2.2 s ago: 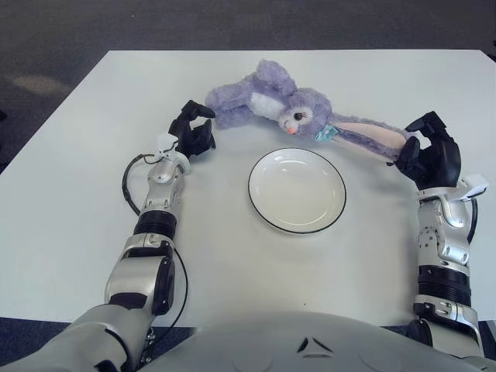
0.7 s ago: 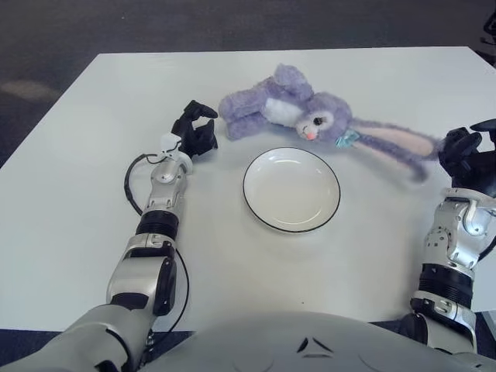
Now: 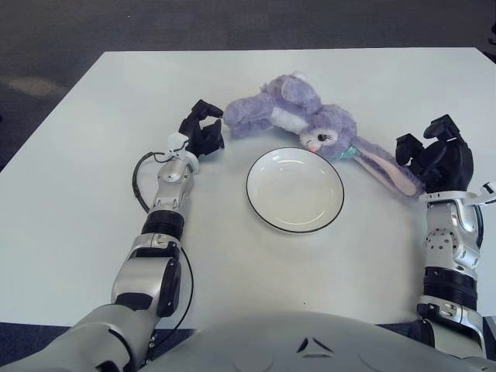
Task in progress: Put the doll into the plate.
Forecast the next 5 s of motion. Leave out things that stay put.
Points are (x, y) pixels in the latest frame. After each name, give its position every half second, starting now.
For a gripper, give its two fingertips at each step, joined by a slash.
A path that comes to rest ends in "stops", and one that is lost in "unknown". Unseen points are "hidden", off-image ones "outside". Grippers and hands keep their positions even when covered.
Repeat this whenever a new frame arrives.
right gripper: (439, 143)/(425, 136) (430, 143)/(417, 138) (416, 133)/(409, 126) (402, 122)/(400, 115) (387, 111)/(392, 103) (377, 107)/(384, 85) (364, 115)/(364, 83) (351, 126)/(343, 87) (337, 133)/(329, 91) (322, 136)/(317, 94) (315, 136)/(314, 96)

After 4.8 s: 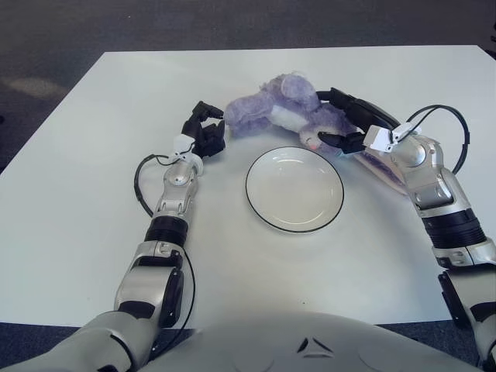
purple plush rabbit doll: (314, 126) (314, 126) (315, 122) (317, 121) (318, 120) (320, 117) (324, 113) (327, 111) (330, 111) stops
right gripper: (318, 135)/(314, 95) (312, 139)/(315, 97) (312, 138)/(318, 98) (312, 137)/(320, 99) (313, 136)/(322, 99) (316, 133)/(327, 98) (326, 126)/(335, 95) (336, 120)/(341, 92) (343, 118)/(346, 96) (345, 115)/(349, 98) (346, 114)/(351, 100)

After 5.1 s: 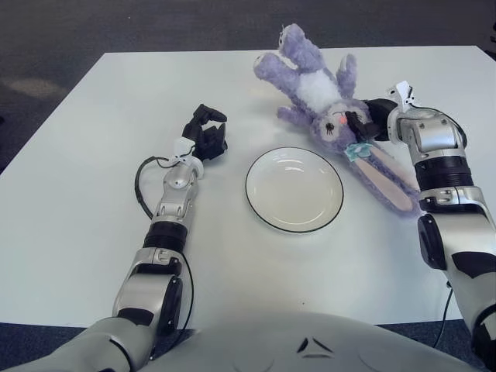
purple plush rabbit doll: (332, 114) (336, 115) (340, 107) (347, 97) (349, 98) (343, 110) (340, 122) (338, 131) (336, 138) (331, 145) (327, 151)
right gripper: (346, 113)/(352, 101) (352, 113)/(356, 105) (361, 106)/(365, 95) (373, 98)/(374, 84) (379, 102)/(376, 77) (378, 114)/(371, 83) (377, 125)/(365, 93) (376, 134)/(361, 100) (373, 140)/(357, 105) (367, 148)/(352, 111) (362, 154)/(347, 116)

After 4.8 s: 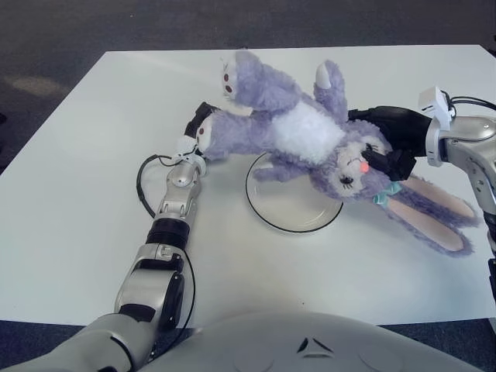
purple plush rabbit doll: (328, 150) (327, 153) (325, 153) (319, 148) (307, 148) (302, 150) (302, 149) (303, 149) (303, 149) (309, 153) (311, 154)
left gripper: (226, 123)/(229, 118) (227, 124)/(229, 117) (228, 128)/(230, 118) (230, 140)/(231, 117) (230, 145)/(230, 112) (230, 144)/(230, 110) (231, 144)/(230, 110) (231, 143)/(230, 110) (230, 144)/(230, 111) (235, 146)/(228, 113) (239, 150)/(221, 120)
right gripper: (363, 153)/(348, 115) (360, 155)/(346, 117) (357, 156)/(344, 118) (347, 147)/(337, 117) (339, 140)/(322, 120) (338, 139)/(315, 122) (339, 139)/(316, 122) (340, 139)/(316, 121) (338, 135)/(319, 118) (335, 129)/(326, 109) (340, 123)/(333, 101)

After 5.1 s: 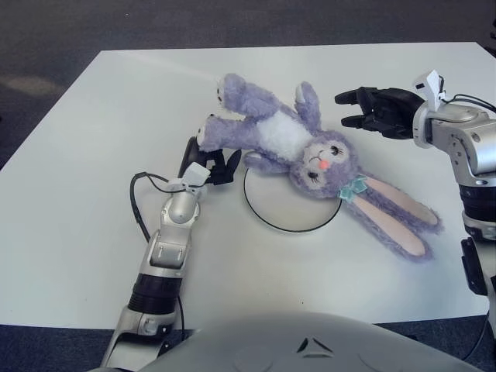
purple plush rabbit doll: (311, 154) (311, 154) (311, 154) (313, 153) (313, 156) (312, 157) (312, 157) (312, 158) (312, 160) (312, 162) (312, 165)
left gripper: (239, 150)/(220, 122) (244, 160)/(217, 126) (243, 160)/(216, 123) (244, 156)/(217, 113) (239, 150)/(221, 107) (241, 144)/(214, 84) (240, 139)/(213, 76) (237, 140)/(221, 89) (235, 145)/(230, 108) (230, 152)/(235, 123) (220, 162)/(236, 133)
right gripper: (341, 122)/(335, 99) (346, 123)/(340, 102) (350, 123)/(345, 101) (352, 124)/(347, 102) (352, 127)/(347, 104) (352, 127)/(349, 104) (352, 128)/(349, 104) stops

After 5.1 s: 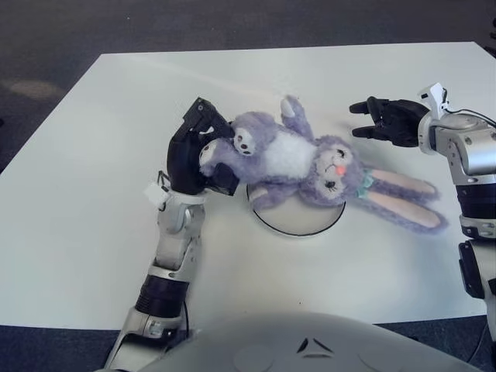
purple plush rabbit doll: (312, 165) (314, 166) (316, 167) (320, 167) (329, 167) (337, 167) stops
white plate with dark rim: (297, 193) (299, 194) (302, 195) (306, 193) (313, 188) (320, 183) stops
left gripper: (219, 164)/(236, 135) (226, 167)/(241, 139) (233, 170)/(245, 143) (240, 162)/(244, 137) (244, 137)/(238, 114) (248, 112)/(231, 91) (239, 103)/(218, 83) (222, 96)/(200, 78) (201, 97)/(192, 85) (198, 104)/(200, 97) (214, 109)/(215, 104)
right gripper: (352, 133)/(350, 109) (352, 133)/(350, 109) (352, 134)/(350, 110) (353, 133)/(352, 109) (356, 132)/(355, 108) (359, 130)/(359, 106) (364, 131)/(365, 106) (362, 132)/(367, 108) (365, 132)/(378, 110) (375, 137)/(390, 117) (381, 147)/(394, 128)

